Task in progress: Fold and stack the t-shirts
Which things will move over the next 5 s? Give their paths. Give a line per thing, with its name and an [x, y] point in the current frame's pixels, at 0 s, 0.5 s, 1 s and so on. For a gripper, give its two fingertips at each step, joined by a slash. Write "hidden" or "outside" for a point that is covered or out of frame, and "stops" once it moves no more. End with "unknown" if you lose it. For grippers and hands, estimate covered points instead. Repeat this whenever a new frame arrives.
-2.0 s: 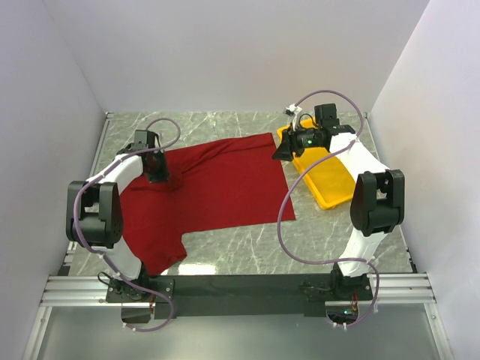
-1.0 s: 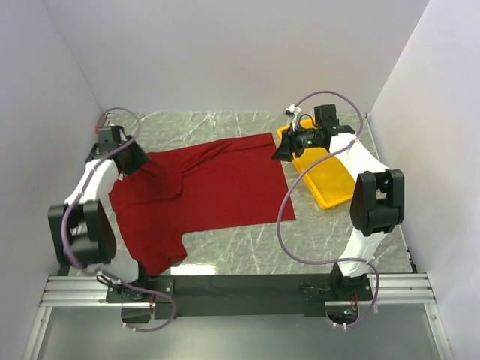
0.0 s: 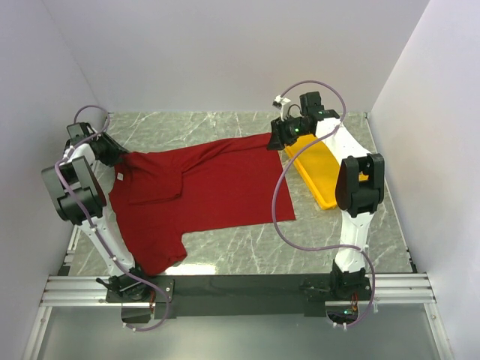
robot's left gripper: [124, 158]/[129, 152] [127, 154]/[127, 154] [119, 142]/[119, 142] [116, 148]/[120, 144] [94, 137]/[110, 123] [96, 161]/[110, 146] [99, 164]/[112, 148] stops
robot's right gripper: [267, 148]/[273, 144] [267, 149]/[273, 145] [267, 149]/[274, 145] [269, 150]/[274, 144] [262, 129]/[266, 118] [264, 134]/[270, 127] [263, 138]/[270, 132] [263, 135]/[268, 130] [264, 137]/[269, 132] [265, 138]/[269, 134] [266, 137]/[266, 137]

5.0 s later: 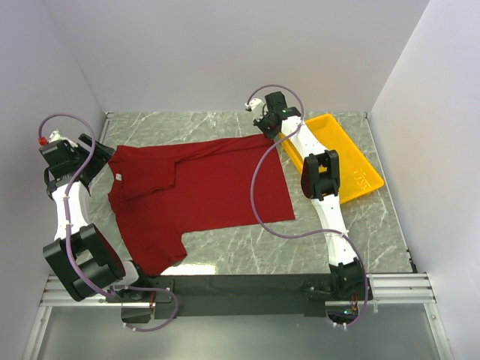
robot's left gripper: [100, 165]/[113, 149] [100, 165]/[113, 149] [100, 165]/[113, 149] [100, 165]/[113, 149] [101, 165]/[113, 149] [102, 165]/[114, 149] [103, 164]/[115, 149] [106, 164]/[118, 149] [108, 167]/[120, 152] [110, 171]/[122, 156] [111, 179]/[123, 164]
robot's right gripper: [266, 137]/[266, 137] [265, 138]/[265, 138] [261, 141]/[268, 134] [263, 140]/[266, 137] [265, 138]/[265, 138] [266, 132]/[266, 132] [267, 148]/[267, 148] [272, 145]/[272, 145] [275, 152]/[277, 147] [265, 148]/[266, 147] [275, 156]/[276, 152]

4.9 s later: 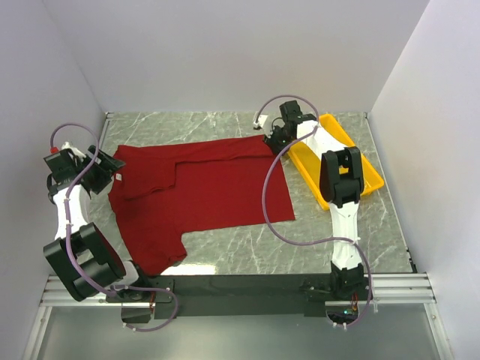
robot's left gripper: [111, 178]/[123, 163] [111, 180]/[123, 165] [111, 180]/[123, 165] [110, 180]/[122, 165] [104, 186]/[116, 168] [111, 225]/[119, 203] [122, 245]/[132, 227] [121, 242]/[128, 233] [129, 231]/[129, 231] [137, 223]/[137, 223] [136, 222]/[136, 222]
robot's right gripper: [274, 154]/[275, 151] [276, 158]/[277, 154] [273, 157]/[273, 157] [276, 151]/[276, 151] [274, 156]/[276, 150] [278, 208]/[276, 197] [281, 219]/[279, 208] [282, 217]/[280, 206] [286, 219]/[283, 209] [291, 221]/[288, 211] [288, 214]/[288, 214]

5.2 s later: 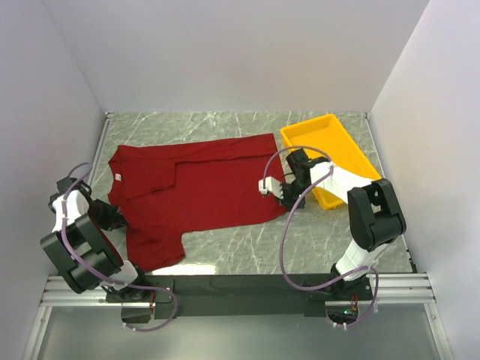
red t-shirt: [194, 192] [191, 188] [191, 185] stops
robot's left gripper: [128, 223]/[128, 223] [123, 220]/[123, 220] [122, 211]/[122, 211] [120, 207]/[120, 207] [120, 205]/[120, 205] [120, 204]/[120, 204] [120, 204]/[120, 204] [119, 201]/[119, 201] [119, 196]/[119, 196] [124, 208]/[124, 208] [125, 235]/[125, 235]
robot's right gripper: [288, 210]/[288, 210] [290, 193]/[290, 193] [287, 181]/[287, 181] [286, 176]/[286, 176] [285, 175]/[285, 175] [284, 173]/[284, 173] [283, 174]/[283, 174] [284, 174]/[284, 174] [284, 173]/[284, 173] [288, 180]/[288, 180] [287, 186]/[287, 186]

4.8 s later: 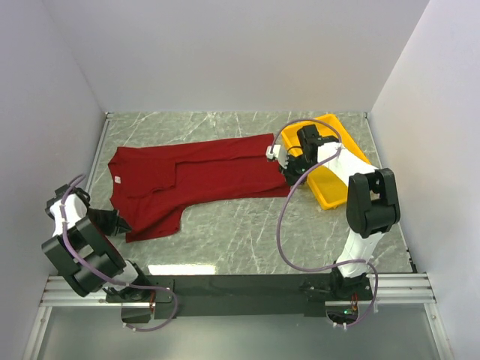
robot's left gripper: [131, 229]/[131, 229] [120, 229]/[120, 229] [124, 231]/[124, 231] [117, 226]/[119, 220] [107, 224]/[113, 212] [120, 238]/[126, 228] [115, 181]/[127, 178] [118, 234]/[130, 236] [121, 237]/[132, 240] [120, 238]/[132, 240] [128, 239]/[128, 239]
robot's right gripper: [288, 185]/[288, 185] [286, 185]/[286, 185] [284, 183]/[284, 183] [283, 183]/[283, 183] [282, 182]/[283, 179] [280, 190]/[280, 183] [276, 193]/[274, 185] [276, 185]/[275, 178] [278, 188]/[277, 181] stops

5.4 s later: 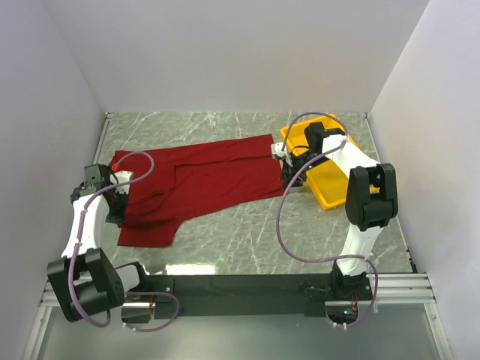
robot's left gripper: [121, 222]/[121, 222] [121, 221]/[121, 221] [123, 217]/[123, 217] [125, 216]/[125, 216] [124, 214]/[124, 214] [120, 216]/[120, 216] [122, 215]/[122, 215] [121, 209]/[121, 209] [120, 203]/[120, 203] stops
robot's right gripper: [282, 188]/[281, 180] [288, 194]/[285, 185] [282, 190]/[280, 181] [279, 190]/[278, 183] [279, 184]/[279, 184] [286, 184]/[286, 184] [284, 183]/[284, 183] [279, 177]/[279, 177] [279, 177]/[279, 177] [278, 174]/[278, 174] [278, 172]/[278, 172]

